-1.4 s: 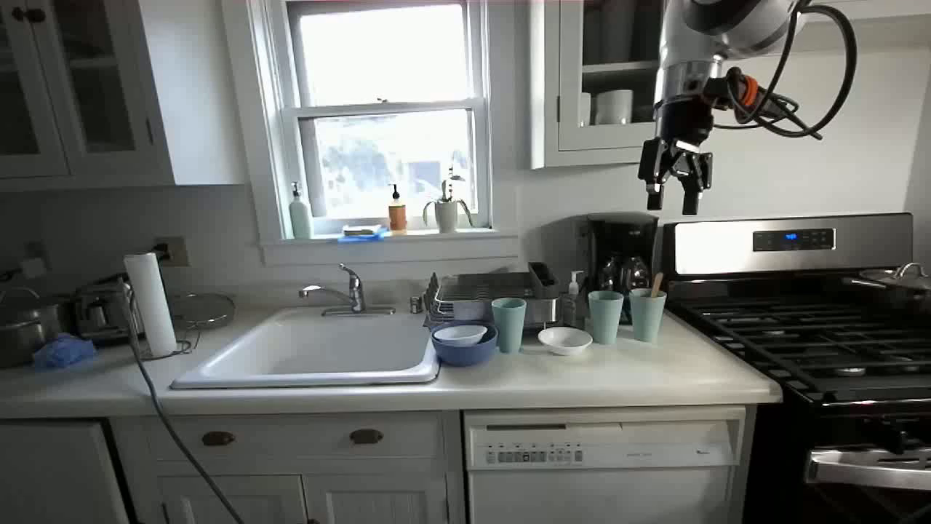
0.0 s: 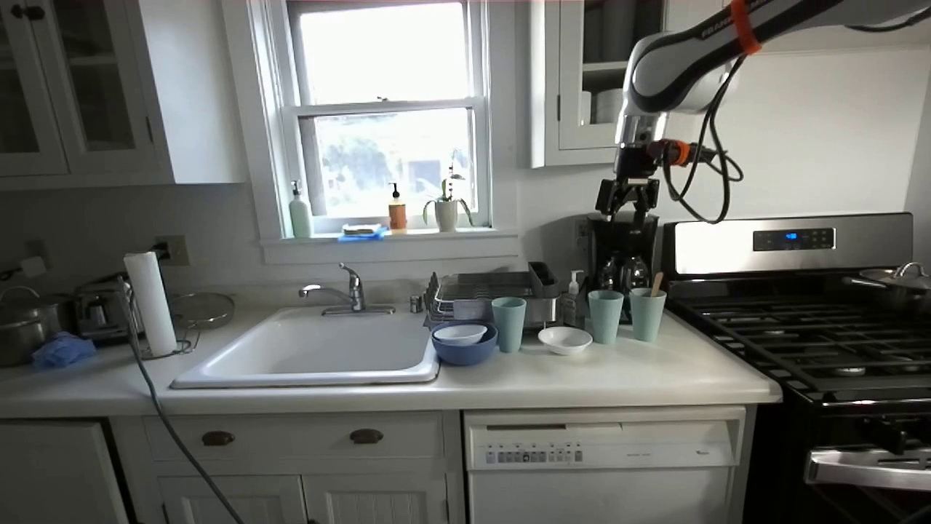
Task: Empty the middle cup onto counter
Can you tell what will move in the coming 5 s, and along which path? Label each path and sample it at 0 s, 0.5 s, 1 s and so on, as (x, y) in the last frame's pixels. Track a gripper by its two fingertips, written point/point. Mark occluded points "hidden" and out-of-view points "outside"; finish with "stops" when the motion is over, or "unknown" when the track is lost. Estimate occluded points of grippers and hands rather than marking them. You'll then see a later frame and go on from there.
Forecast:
gripper: (637, 229)/(609, 233) (628, 247)/(600, 252) (625, 263)/(598, 270) (624, 263)/(597, 271) (622, 271)/(596, 279) (615, 281)/(589, 288) (604, 292)/(589, 297) (601, 295)/(588, 299) (597, 299)/(592, 301) (595, 294)/(594, 295) (607, 280)/(605, 281)

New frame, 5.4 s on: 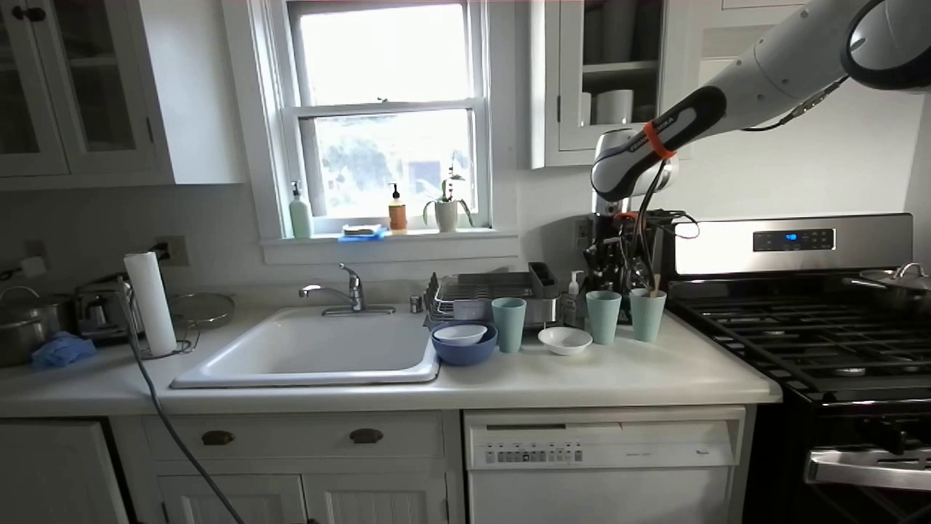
mint green plastic cup: (604, 317) (604, 317) (604, 317) (604, 317) (606, 315) (607, 298) (591, 298) (578, 288) (566, 275) (557, 271) (548, 266)
gripper: (610, 281)/(601, 283) (609, 281)/(590, 287) (602, 289)/(587, 294) (598, 296)/(587, 301) (596, 304)/(595, 305) (597, 285)/(595, 285) (586, 284)/(585, 284) (576, 280)/(575, 279) (572, 262)/(572, 261) (566, 238)/(566, 237) (565, 241)/(565, 240)

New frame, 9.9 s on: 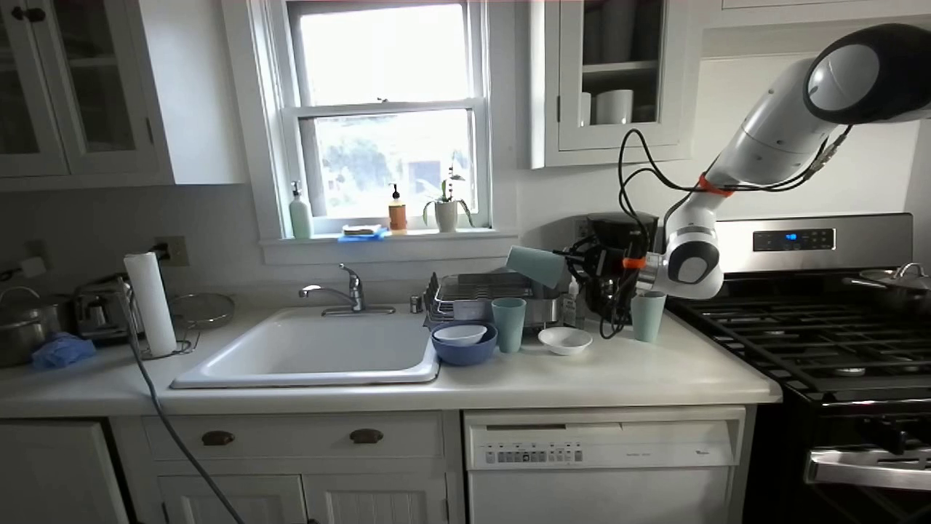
mint green plastic cup: (537, 266) (541, 262) (549, 266) (557, 270) (566, 274) (588, 273) (614, 284) (645, 313) (651, 292) (649, 265) (643, 266)
black measuring scoop: hidden (624, 335) (639, 342) (656, 349) (672, 357) stops
gripper: (552, 257)/(552, 255) (557, 254)/(557, 252) (560, 259)/(560, 257) (567, 262)/(567, 261) (580, 261)/(580, 259) (601, 253)/(600, 251) (604, 273)/(603, 272) (638, 306)/(636, 305) (648, 275)/(647, 274) (637, 244)/(635, 244) (635, 247)/(634, 246)

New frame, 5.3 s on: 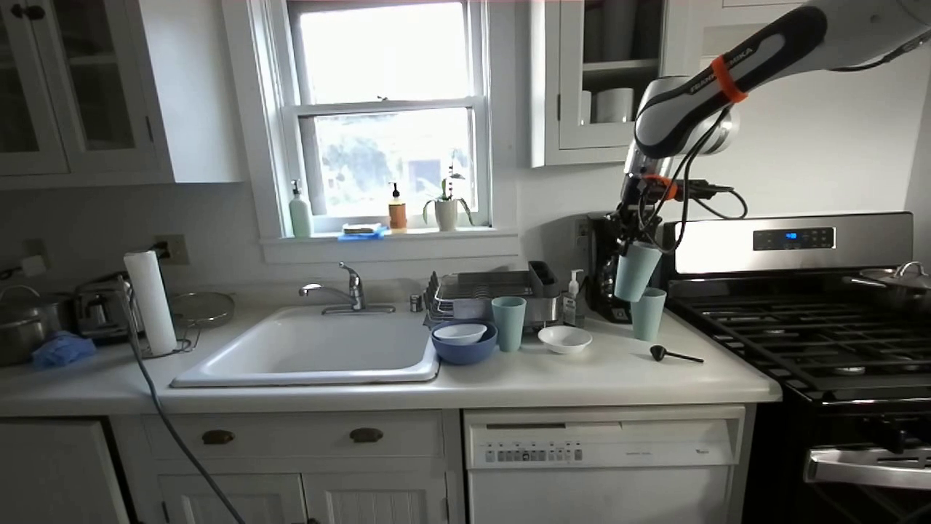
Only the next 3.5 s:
mint green plastic cup: (637, 271) (618, 287) (613, 295) (608, 302) (605, 310) stops
gripper: (625, 256)/(623, 256) (607, 272)/(605, 272) (597, 282)/(596, 282) (594, 290)/(593, 290) (593, 296)/(591, 297) (597, 295)/(583, 297) (596, 287)/(568, 290) (619, 280)/(589, 281)

